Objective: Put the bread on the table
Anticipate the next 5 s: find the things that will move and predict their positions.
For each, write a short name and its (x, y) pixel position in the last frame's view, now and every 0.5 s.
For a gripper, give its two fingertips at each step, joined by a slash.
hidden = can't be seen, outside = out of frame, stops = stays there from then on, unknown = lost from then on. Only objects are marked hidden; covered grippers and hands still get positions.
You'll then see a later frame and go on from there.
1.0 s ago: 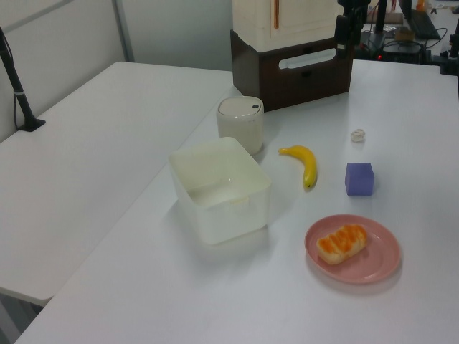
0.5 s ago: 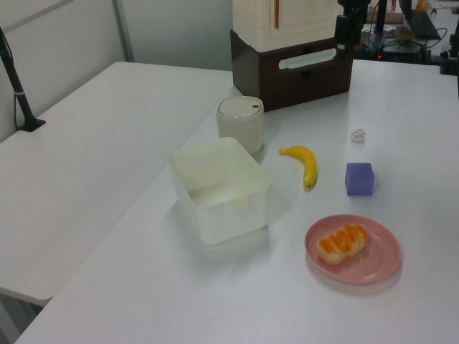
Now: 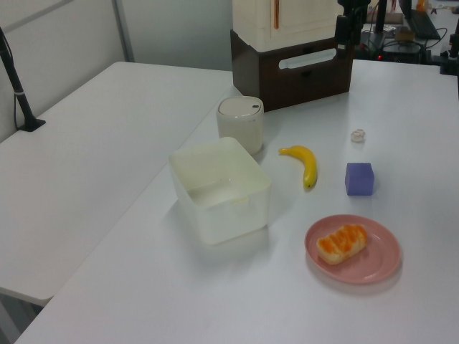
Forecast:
toasted bread roll: (342, 244) (342, 244) (342, 244) (342, 244) (342, 244) (342, 244) (342, 244) (342, 244) (341, 243) (335, 227) (343, 170)
gripper: (355, 45)/(343, 58) (354, 45)/(343, 59) (354, 53)/(345, 66) (356, 75)/(353, 90) (353, 98)/(356, 118) (354, 140)/(365, 165) (353, 194)/(366, 227) (348, 213)/(361, 247) (346, 225)/(355, 250) (342, 225)/(344, 231) (349, 165)/(351, 168)

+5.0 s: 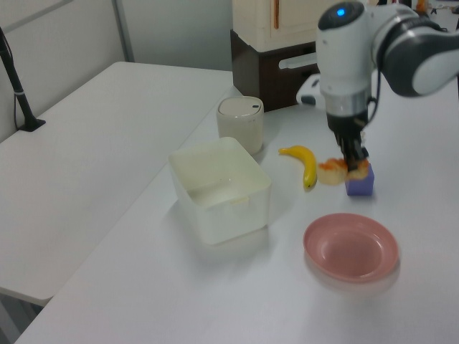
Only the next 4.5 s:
toasted bread roll: (343, 171) (339, 130) (339, 136) (352, 169) stops
gripper: (350, 166)/(351, 169) (347, 126)/(348, 128) (346, 134)/(346, 136) (342, 119)/(341, 138) (347, 77)/(339, 97) (361, 42)/(348, 55) (348, 37)/(333, 49) (346, 41)/(330, 54) (349, 44)/(333, 56) (353, 46)/(339, 59)

